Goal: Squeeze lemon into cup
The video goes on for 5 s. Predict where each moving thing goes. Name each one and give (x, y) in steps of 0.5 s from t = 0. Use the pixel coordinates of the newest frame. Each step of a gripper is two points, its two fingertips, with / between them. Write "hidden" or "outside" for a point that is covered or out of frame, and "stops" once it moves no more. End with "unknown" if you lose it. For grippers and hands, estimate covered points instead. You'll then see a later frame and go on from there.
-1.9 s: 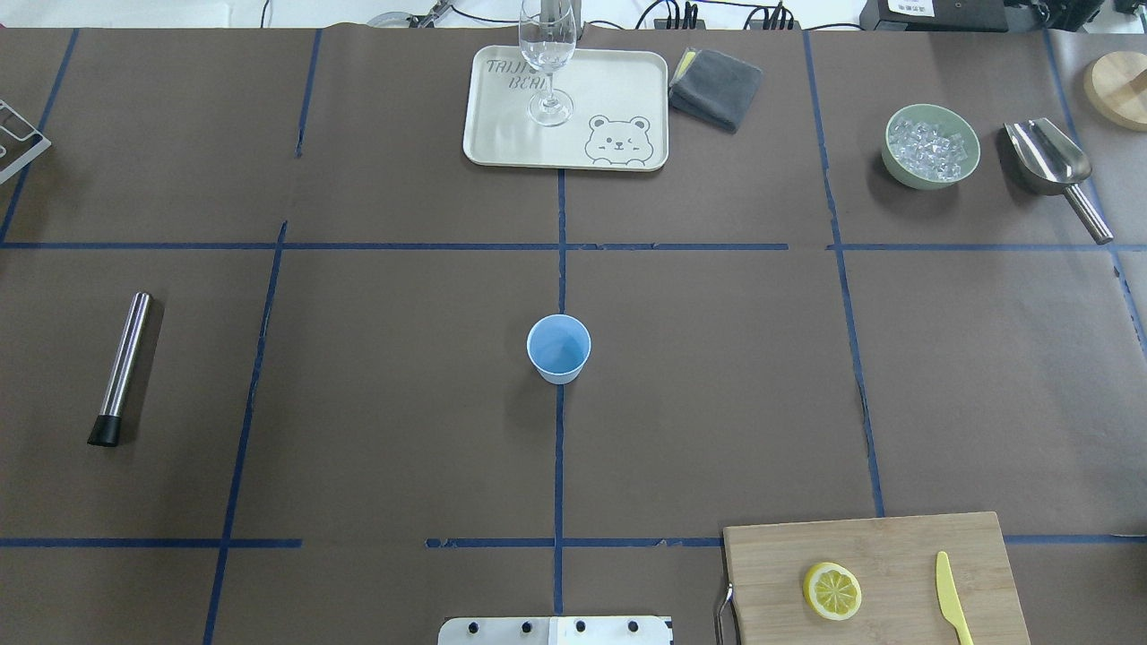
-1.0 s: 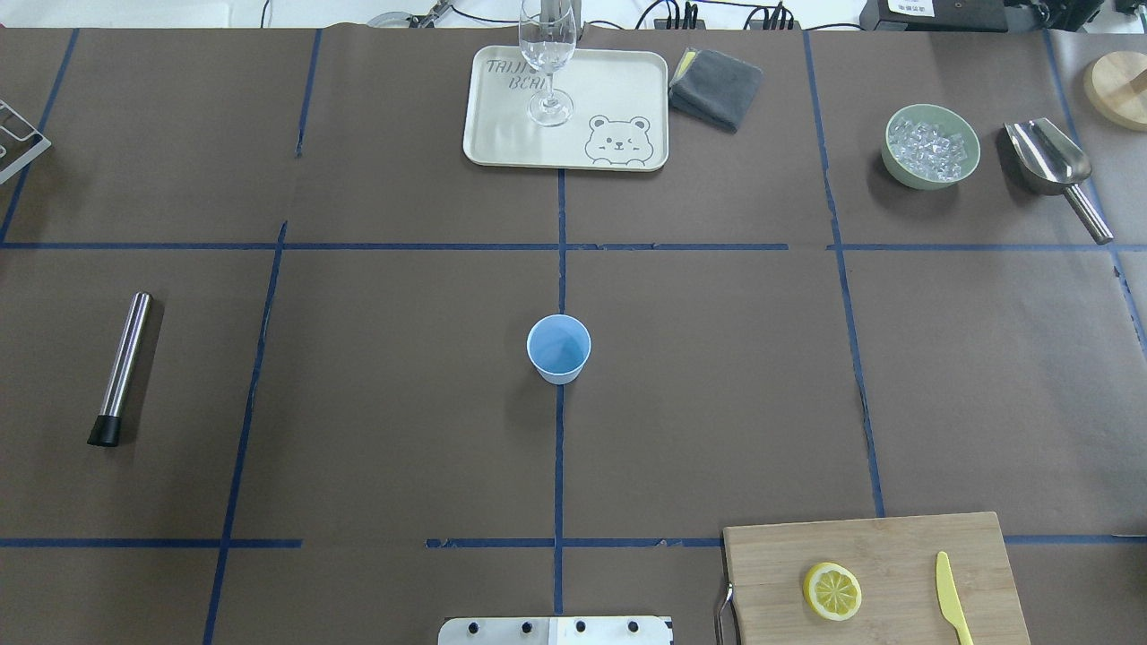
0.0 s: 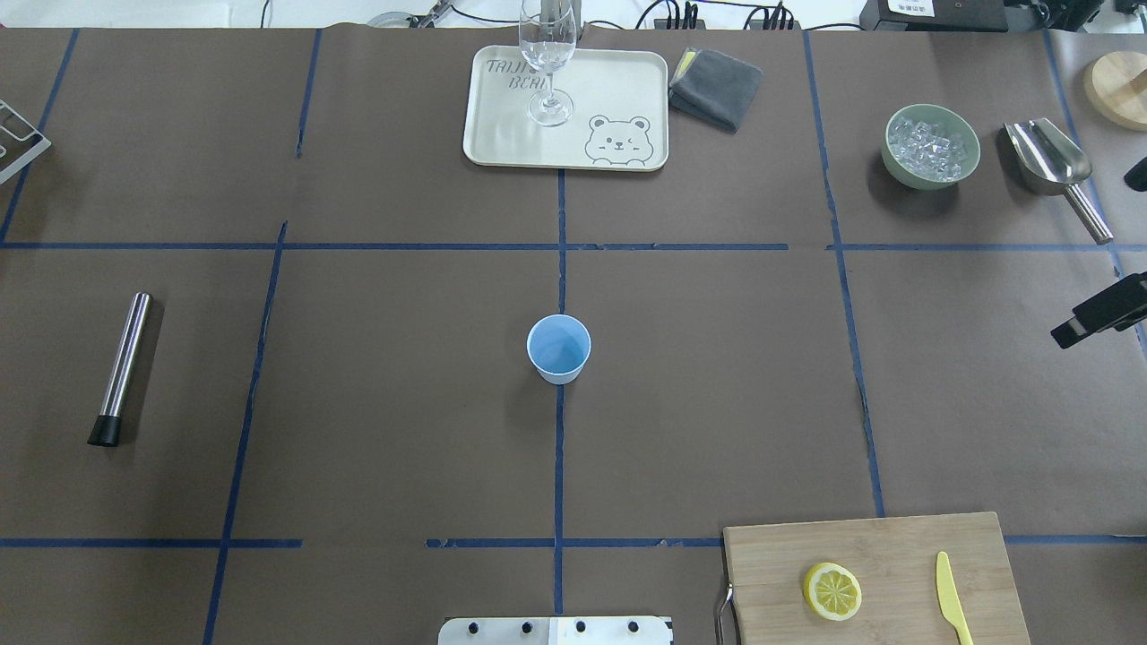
robot's right gripper: (1051, 347)/(1103, 331) (893, 432)/(957, 406) (796, 522)/(865, 502) (769, 551)/(843, 546) (800, 574)/(875, 571) (799, 592)/(874, 594) (789, 596)/(863, 598) (798, 592)/(867, 594) (803, 591)/(860, 593) (805, 587)/(854, 589) (812, 580)/(850, 582)

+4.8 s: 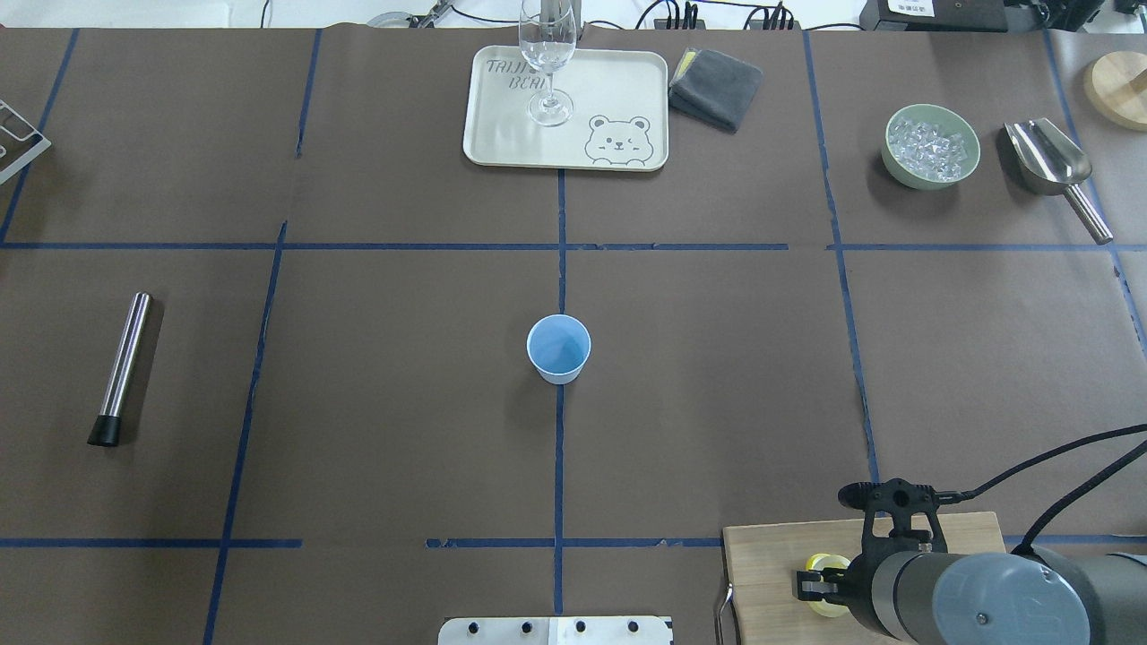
lemon slice: (830, 580) (835, 577) (835, 576) (832, 568) (817, 548) (742, 495) (647, 397) (585, 350) (553, 334) (556, 341) (559, 353)
robot's right gripper: (806, 581)/(853, 584) (814, 579)/(850, 581) (810, 577)/(854, 579) (810, 573)/(855, 575) (791, 551)/(836, 555) (717, 491)/(761, 499) (620, 381)/(664, 394) (547, 328)/(593, 347) (533, 322)/(576, 340) (536, 325)/(583, 345) (531, 323)/(592, 349)

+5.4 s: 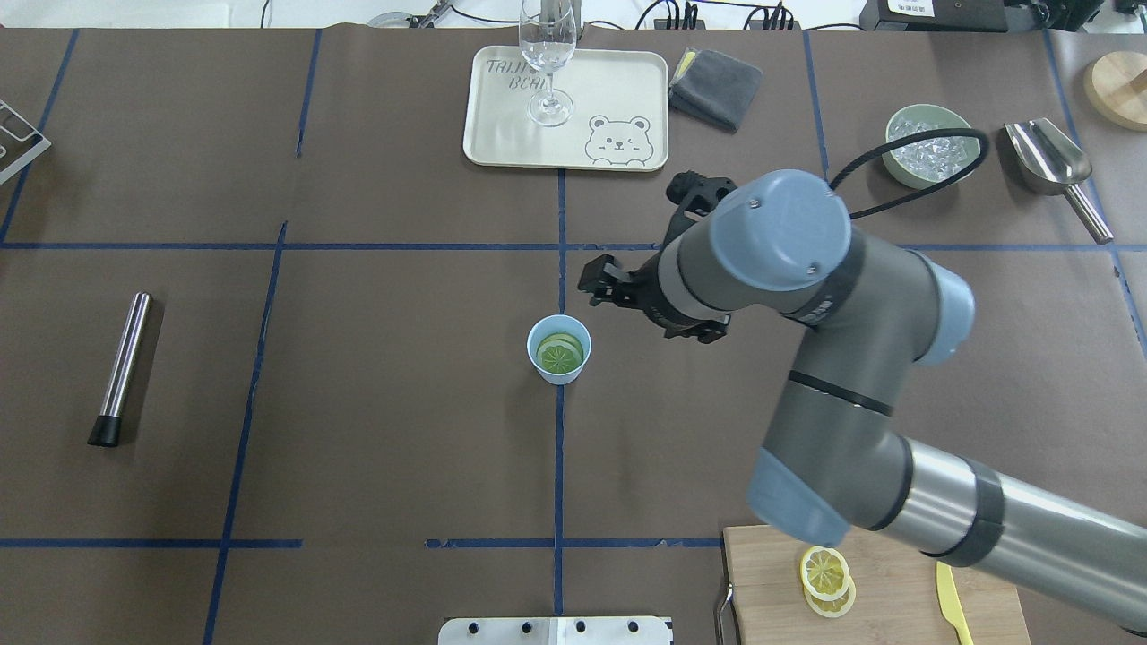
steel muddler with black tip: (122, 369) (122, 369) (122, 369) (122, 369) (125, 364) (129, 359) (204, 308) (353, 238) (493, 209) (544, 201) (545, 222)
robot's left gripper: outside outside/(31, 281) (43, 310)/(105, 314) (83, 332)/(142, 335) (104, 338)/(152, 342) (125, 338)/(145, 340) (184, 292)/(204, 295) (363, 203)/(385, 209) (510, 172)/(532, 183) (546, 173)/(571, 180) (531, 192)/(556, 197)
robot's right gripper: (601, 302)/(668, 330) (737, 298)/(807, 314) (774, 299)/(845, 310) (778, 302)/(847, 314) (777, 304)/(846, 316) (775, 305)/(844, 317) (776, 302)/(845, 315) (802, 291)/(872, 306) (834, 281)/(903, 298) (846, 278)/(915, 295) (846, 278)/(915, 295)

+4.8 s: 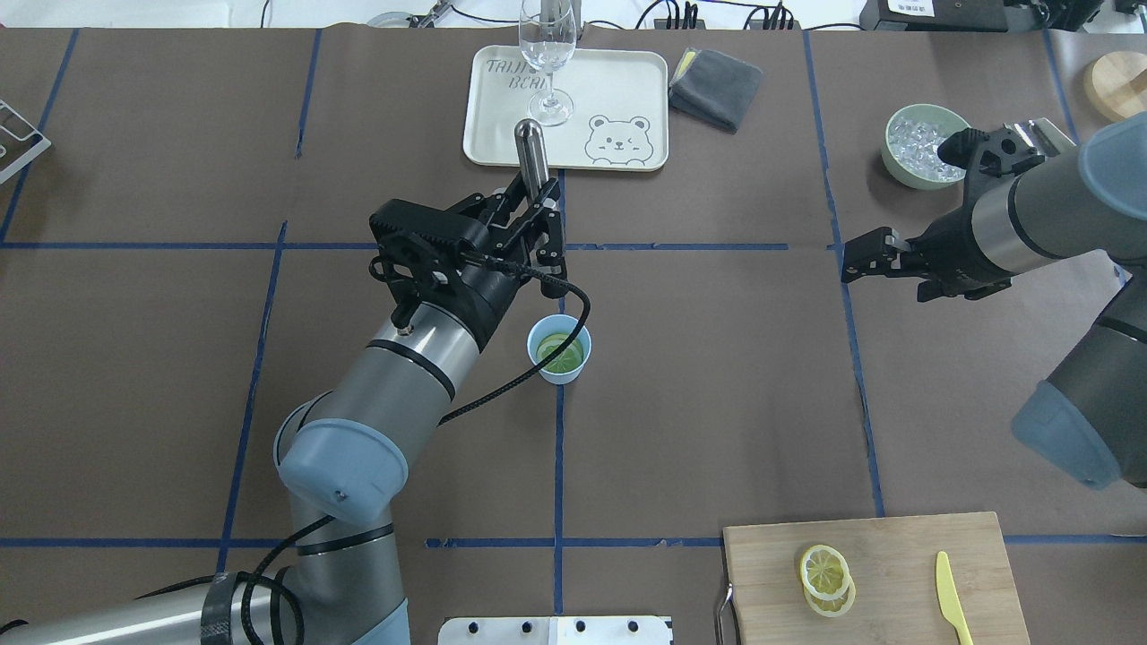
steel muddler with black tip: (541, 208) (551, 245) (555, 271) (556, 292) (557, 302) (558, 286) (553, 252) (522, 218) (443, 218) (333, 248) (245, 276)
robot's left gripper: (532, 179)/(556, 184) (539, 219)/(563, 225) (546, 245)/(569, 252) (543, 264)/(565, 271) (545, 278)/(567, 284) (552, 271)/(575, 278) (547, 222)/(573, 229) (516, 177)/(540, 187) (449, 185)/(468, 196) (338, 207)/(357, 214) (246, 241)/(266, 245)

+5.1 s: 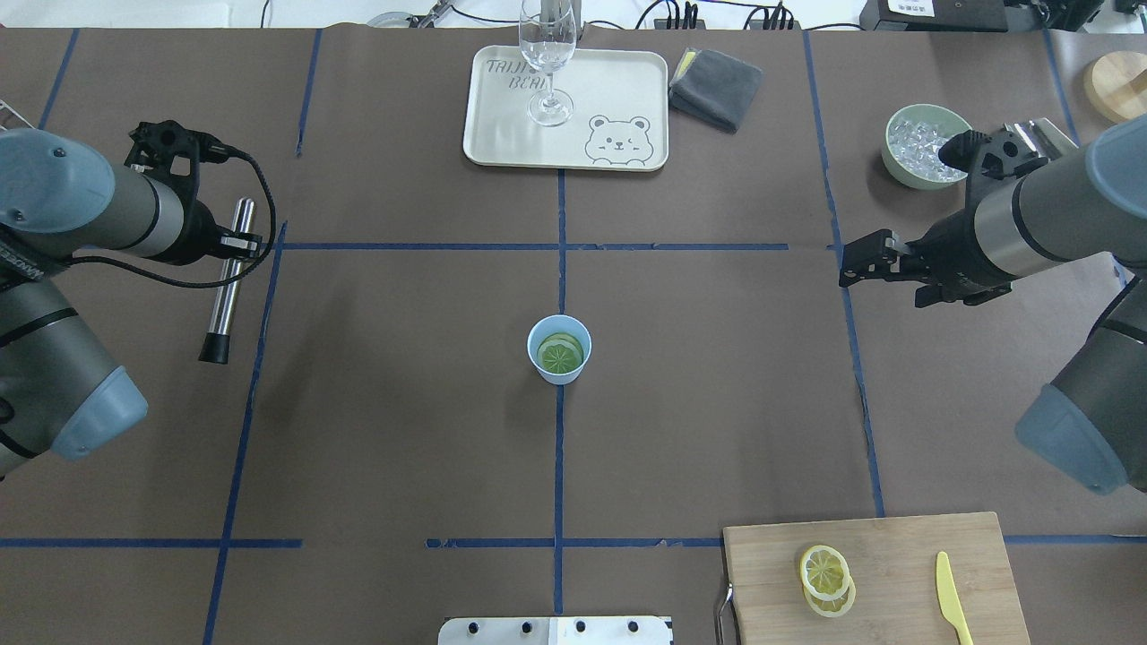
steel muddler with black tip: (229, 281) (179, 330) (161, 346) (158, 355) stops
robot's left gripper: (233, 250)/(253, 254) (179, 302)/(201, 306) (161, 317)/(183, 321) (158, 326)/(180, 329) (154, 330)/(176, 333) (140, 325)/(190, 332) (94, 256)/(168, 266) outside outside outside outside
robot's right gripper: (843, 282)/(913, 300) (845, 283)/(915, 302) (845, 284)/(915, 302) (845, 282)/(914, 301) (844, 281)/(914, 300) (843, 281)/(913, 300) (866, 278)/(937, 294) (1000, 252)/(1069, 256) outside outside outside

